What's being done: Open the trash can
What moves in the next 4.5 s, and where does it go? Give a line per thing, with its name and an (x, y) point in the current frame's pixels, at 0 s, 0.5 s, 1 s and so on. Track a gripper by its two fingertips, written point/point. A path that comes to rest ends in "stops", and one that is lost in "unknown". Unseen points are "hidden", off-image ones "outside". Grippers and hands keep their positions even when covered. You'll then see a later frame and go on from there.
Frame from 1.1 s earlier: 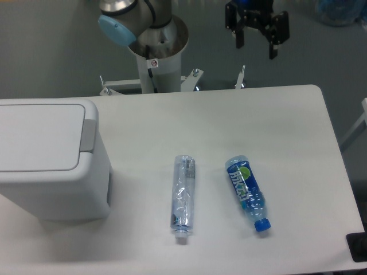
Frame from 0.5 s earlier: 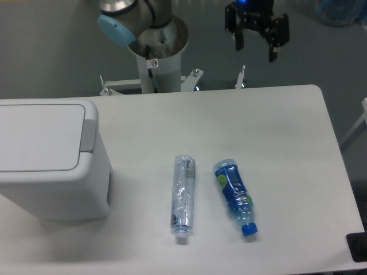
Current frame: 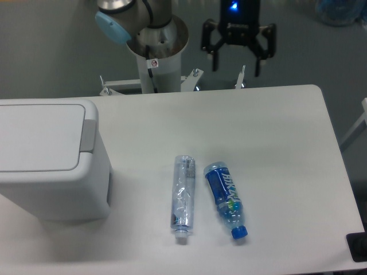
white trash can lid: (39, 137) (39, 137) (39, 137) (39, 137) (39, 137) (39, 137) (39, 137) (35, 134) (1, 109) hidden
blue-labelled plastic bottle: (225, 198) (224, 199) (231, 197) (241, 194) (244, 193) (236, 196) (228, 198) (226, 198) (231, 197) (240, 194)
gripper: (258, 73)/(218, 70) (211, 92)/(169, 89) (166, 128)/(123, 122) (140, 144)/(97, 135) (136, 147)/(94, 137) (135, 150)/(94, 140) (133, 152)/(93, 142) (134, 152)/(94, 142) (136, 152)/(95, 143) (135, 146)/(92, 136)

